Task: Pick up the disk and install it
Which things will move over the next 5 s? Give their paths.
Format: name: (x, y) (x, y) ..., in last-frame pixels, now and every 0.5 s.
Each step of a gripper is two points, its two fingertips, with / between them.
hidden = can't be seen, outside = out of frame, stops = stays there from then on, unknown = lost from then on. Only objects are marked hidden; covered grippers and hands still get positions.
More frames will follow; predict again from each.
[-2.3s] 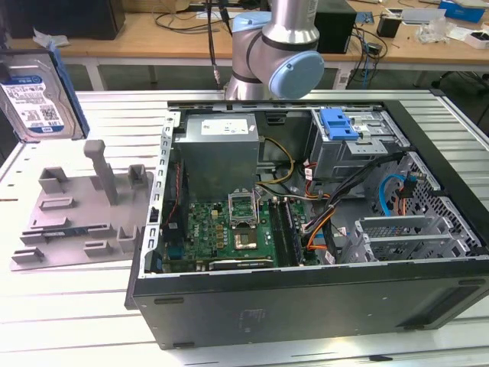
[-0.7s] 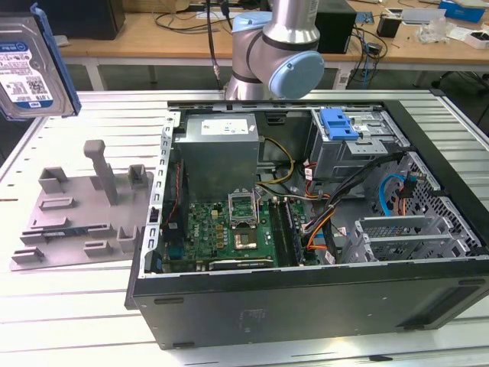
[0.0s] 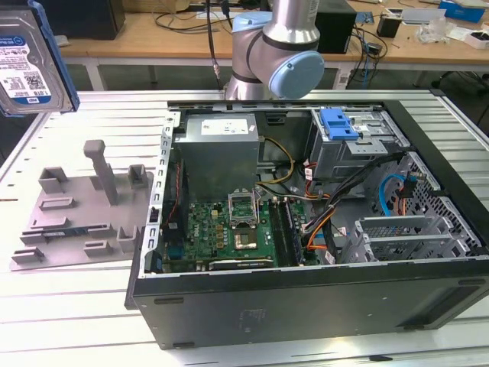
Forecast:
hard disk in blue caddy: (16, 62) (16, 62) (17, 60) (18, 57) (27, 57) (40, 58) (55, 60) (68, 64) (82, 68) (95, 72) (106, 76)
gripper: outside outside outside outside (7, 34)/outside (21, 35)/(14, 44) (36, 38)/(30, 47) (50, 41)/(44, 51) (65, 45)/(60, 55) (78, 48)/(73, 58) (89, 52)/(85, 62)

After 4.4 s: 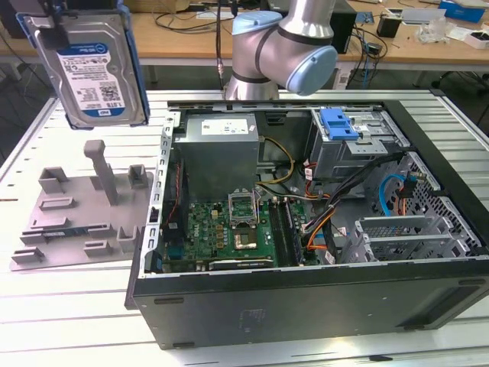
hard disk in blue caddy: (92, 71) (104, 75) (115, 79) (131, 86) (145, 91) (162, 96) (182, 102) (201, 107) (223, 113) (246, 119) (268, 126)
gripper: (76, 48)/(71, 57) (87, 51)/(83, 61) (99, 55)/(95, 66) (112, 61)/(109, 72) (129, 67)/(126, 78) (145, 72)/(144, 84) (167, 78)/(167, 91) (185, 83)/(186, 96) (209, 89)/(211, 103) (226, 94)/(228, 109) (247, 100)/(251, 116)

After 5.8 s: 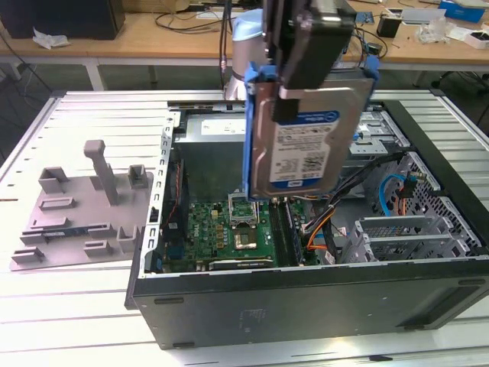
hard disk in blue caddy: (303, 136) (315, 140) (320, 141) (320, 141) (320, 141) (325, 142) (335, 143) (351, 144) (363, 146) (373, 148) (384, 150)
gripper: (285, 111)/(292, 128) (299, 114)/(306, 131) (299, 114)/(307, 131) (299, 114)/(307, 131) (300, 114)/(307, 131) (302, 114)/(308, 131) (314, 115)/(321, 132) (333, 116)/(341, 133) (345, 116)/(354, 134) (352, 117)/(360, 136) (361, 120)/(371, 139)

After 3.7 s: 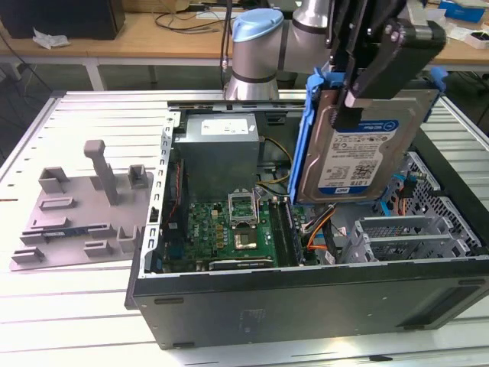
hard disk in blue caddy: (357, 144) (367, 147) (378, 149) (388, 151) (400, 153) (413, 154) (422, 155) (431, 156) (441, 157) (450, 159) (453, 160)
gripper: (339, 116)/(348, 133) (348, 117)/(356, 134) (355, 118)/(364, 137) (366, 121)/(376, 140) (378, 123)/(389, 142) (394, 124)/(406, 143) (410, 124)/(422, 144) (425, 125)/(437, 144) (436, 126)/(450, 145) stops

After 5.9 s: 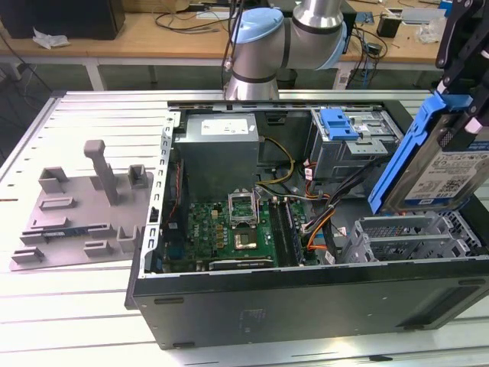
hard disk in blue caddy: (451, 163) (450, 165) (449, 166) (449, 168) (448, 169) (448, 170) (447, 171) (447, 173) (446, 174) (445, 176) (444, 178)
gripper: (433, 131)/(446, 150) (432, 133)/(445, 152) (432, 134)/(445, 154) (432, 136)/(445, 155) (431, 137)/(444, 157) (431, 139)/(443, 158) (430, 140)/(443, 160) (429, 142)/(442, 161) (429, 143)/(441, 163) stops

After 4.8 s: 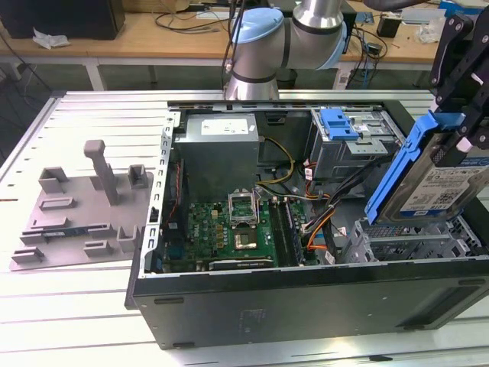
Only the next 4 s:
hard disk in blue caddy: (445, 177) (444, 178) (443, 179) (442, 181) (441, 183) (440, 185) (439, 187) stops
gripper: (427, 146)/(439, 165) (426, 147)/(439, 166) (426, 148)/(438, 168) (425, 150)/(437, 170) (424, 152)/(436, 171) (423, 153)/(435, 173) (423, 155)/(434, 174) stops

